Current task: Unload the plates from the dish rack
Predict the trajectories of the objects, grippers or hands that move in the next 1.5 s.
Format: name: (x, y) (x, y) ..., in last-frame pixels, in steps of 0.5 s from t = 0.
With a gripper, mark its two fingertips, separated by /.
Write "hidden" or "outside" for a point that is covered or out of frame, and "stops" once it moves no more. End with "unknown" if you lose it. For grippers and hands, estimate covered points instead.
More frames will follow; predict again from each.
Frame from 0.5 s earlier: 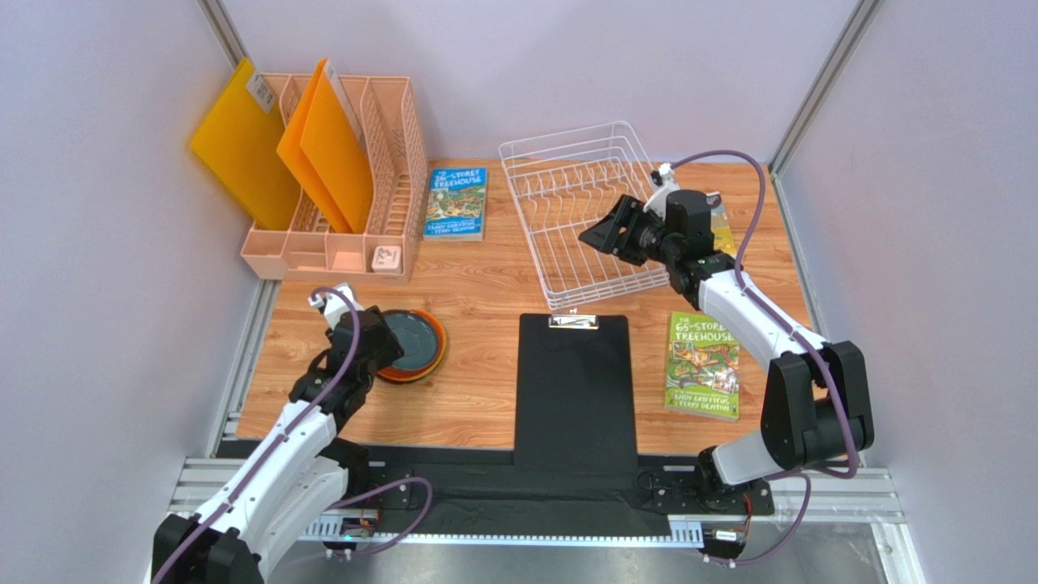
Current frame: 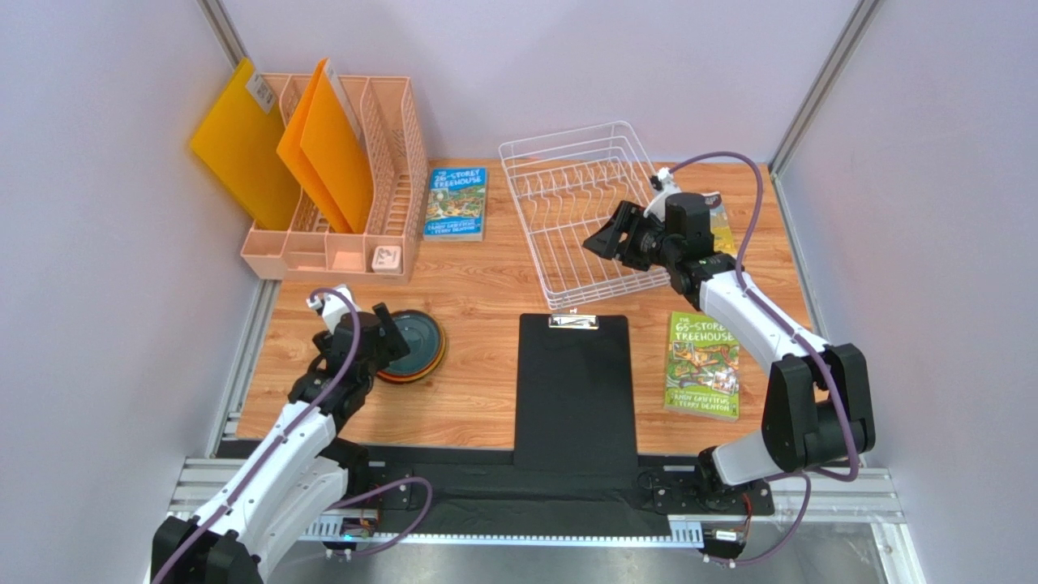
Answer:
robot's left gripper: (357, 353)/(396, 334) (359, 309)/(403, 298) (367, 290)/(413, 290) (372, 282)/(418, 285)
robot's right gripper: (585, 244)/(607, 251) (632, 250)/(662, 252) (672, 281)/(713, 291) (679, 279)/(720, 291)

